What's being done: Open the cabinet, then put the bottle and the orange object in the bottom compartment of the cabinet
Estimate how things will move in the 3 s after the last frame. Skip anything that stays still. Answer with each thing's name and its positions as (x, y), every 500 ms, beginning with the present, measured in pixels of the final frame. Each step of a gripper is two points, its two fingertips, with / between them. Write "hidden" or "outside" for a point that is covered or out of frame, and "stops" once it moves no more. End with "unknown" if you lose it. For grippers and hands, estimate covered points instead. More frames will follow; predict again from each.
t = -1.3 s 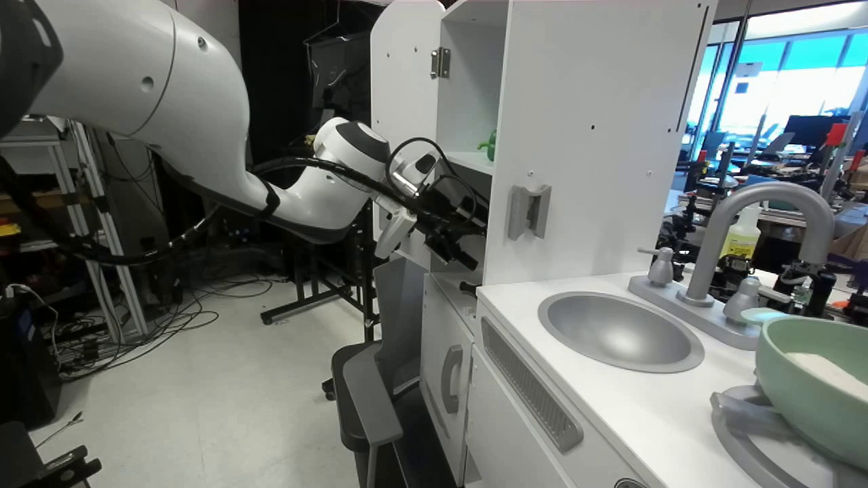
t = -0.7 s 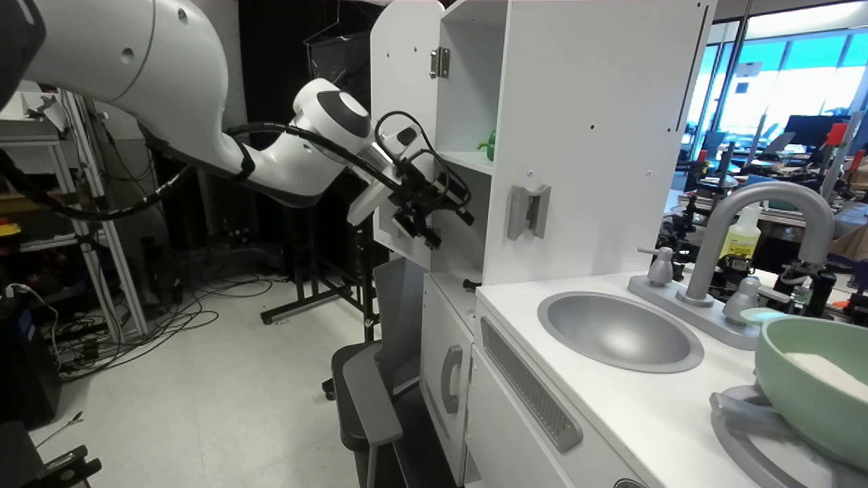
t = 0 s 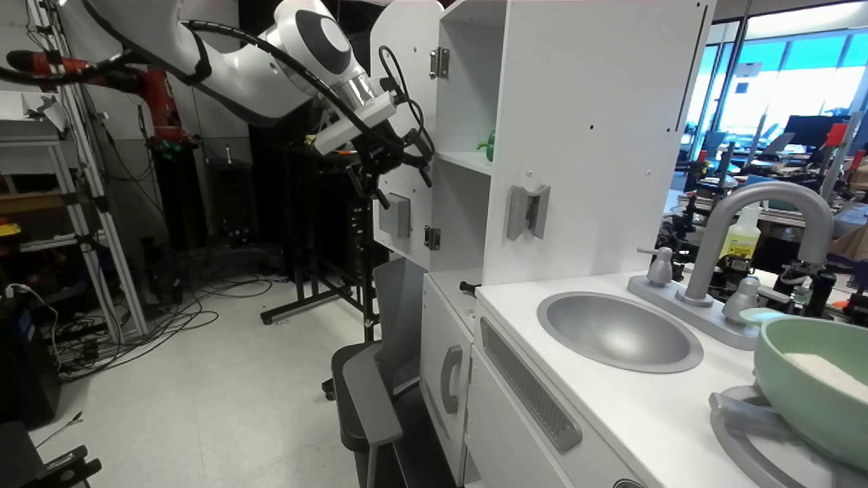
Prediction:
gripper: (429, 186)/(391, 207) (406, 187)/(363, 207) (381, 188)/(336, 207) (341, 184)/(291, 202) (237, 168)/(177, 175) (45, 21)/outside outside

